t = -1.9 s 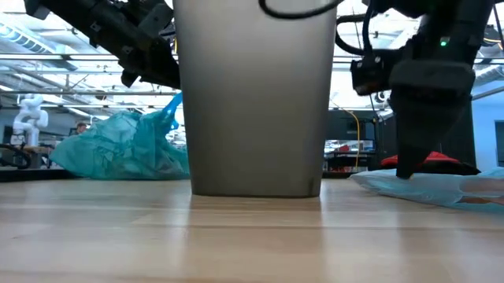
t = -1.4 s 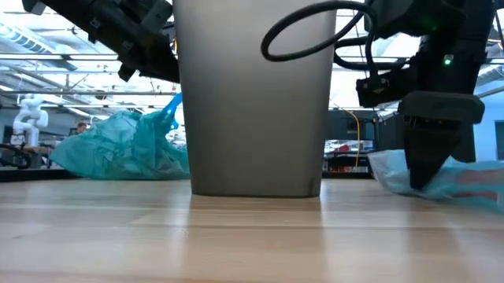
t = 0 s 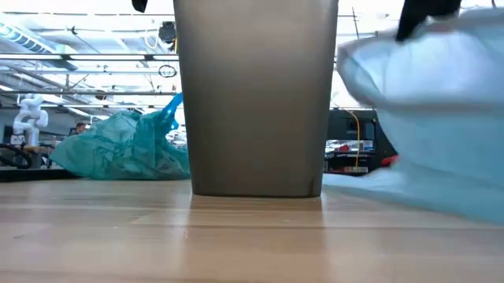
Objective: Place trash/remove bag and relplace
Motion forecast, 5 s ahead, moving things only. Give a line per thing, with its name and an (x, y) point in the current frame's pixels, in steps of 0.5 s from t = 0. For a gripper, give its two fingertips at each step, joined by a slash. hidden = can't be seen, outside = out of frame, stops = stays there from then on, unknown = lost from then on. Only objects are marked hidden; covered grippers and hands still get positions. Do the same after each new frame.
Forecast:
light blue drawstring trash bag: (436, 122) (434, 153) (433, 176) (436, 176) (428, 130) hidden hidden hidden (283, 19) stops
robot's right gripper: (397, 37)/(397, 37) (421, 130)/(421, 131) (413, 158)/(422, 168) (420, 205)/(427, 201) (413, 136)/(414, 136) outside outside outside outside (257, 4)/(257, 4) outside

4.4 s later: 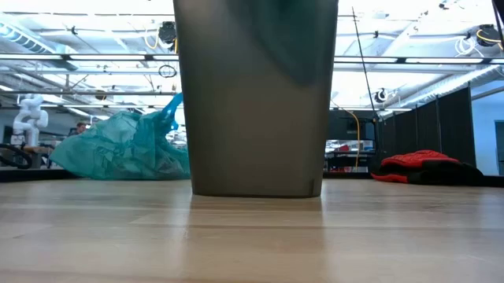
gray trash bin: (256, 88) (256, 88) (256, 88) (256, 88) (256, 88) (260, 89) (266, 90) (268, 90) stops
light blue drawstring trash bag: (283, 19) (283, 19) (283, 20) (283, 20) (283, 20) (286, 20) (292, 21) (294, 22) (289, 25) (287, 25) (282, 23)
robot's left gripper: outside outside outside outside outside (227, 5)/(227, 5) outside outside outside outside outside
robot's right gripper: (257, 7)/(257, 7) outside outside outside outside outside outside outside stops

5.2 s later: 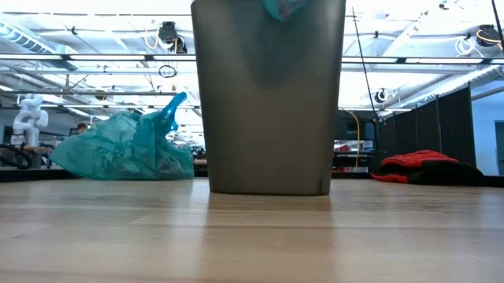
gray trash bin: (269, 92) (271, 92) (276, 91) (280, 90) (280, 90) (277, 89) (263, 88) (256, 89) (240, 83) (222, 83) (214, 91)
light blue drawstring trash bag: (278, 22) (276, 33) hidden hidden hidden hidden hidden hidden hidden hidden hidden
robot's left gripper: outside (268, 40)/(268, 40) outside outside outside outside (199, 12)/(199, 12) (194, 1)/(194, 1) (172, 18)/(172, 18) (173, 22)/(173, 22) (171, 17)/(171, 17)
robot's right gripper: outside outside outside outside (275, 44)/(275, 44) (281, 66)/(281, 66) (283, 82)/(283, 82) (265, 39)/(265, 39) (246, 62)/(246, 62) (250, 32)/(250, 32) (242, 35)/(242, 35)

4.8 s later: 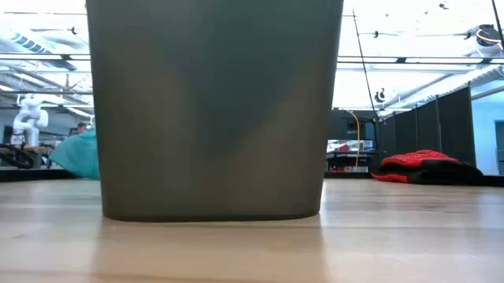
robot's left gripper: (171, 18)/(171, 18) outside outside outside outside outside outside outside outside outside outside
robot's right gripper: (245, 21)/(245, 21) (239, 22)/(239, 22) outside outside outside outside outside outside outside outside outside

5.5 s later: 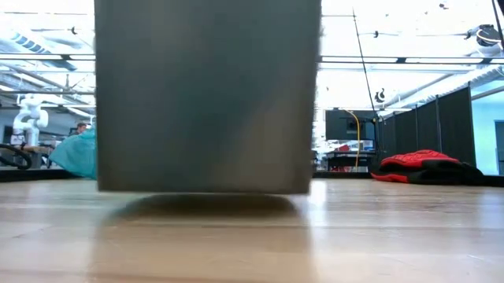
gray trash bin: (206, 80) (285, 89) (284, 92) (280, 92) (275, 89) (285, 87) (300, 93) (297, 93) (289, 94) (282, 94) (275, 93)
light blue drawstring trash bag: hidden hidden hidden hidden hidden hidden hidden hidden hidden (264, 59) (253, 59)
robot's right gripper: (230, 59)/(230, 59) (258, 52)/(258, 52) (266, 9)/(266, 9) outside (265, 65)/(265, 65) (269, 40)/(269, 40) outside outside (260, 31)/(260, 31) (266, 76)/(266, 76) (266, 113)/(266, 113)

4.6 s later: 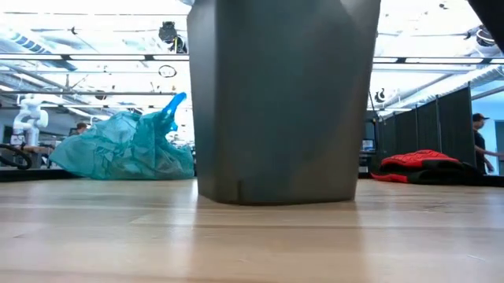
light blue drawstring trash bag: (264, 59) (250, 59) (258, 59) (258, 59) (258, 59) (258, 59) (258, 59) (256, 60) (254, 62) stops
robot's left gripper: outside outside outside outside outside outside outside outside (203, 27)/(203, 27) (204, 43)/(204, 43) (203, 45)/(203, 45)
robot's right gripper: (266, 82)/(266, 82) (270, 120)/(270, 120) (277, 83)/(277, 83) (272, 53)/(273, 56) outside outside (221, 2)/(222, 6) outside (290, 46)/(290, 46) (311, 67)/(311, 67) (325, 46)/(325, 46)

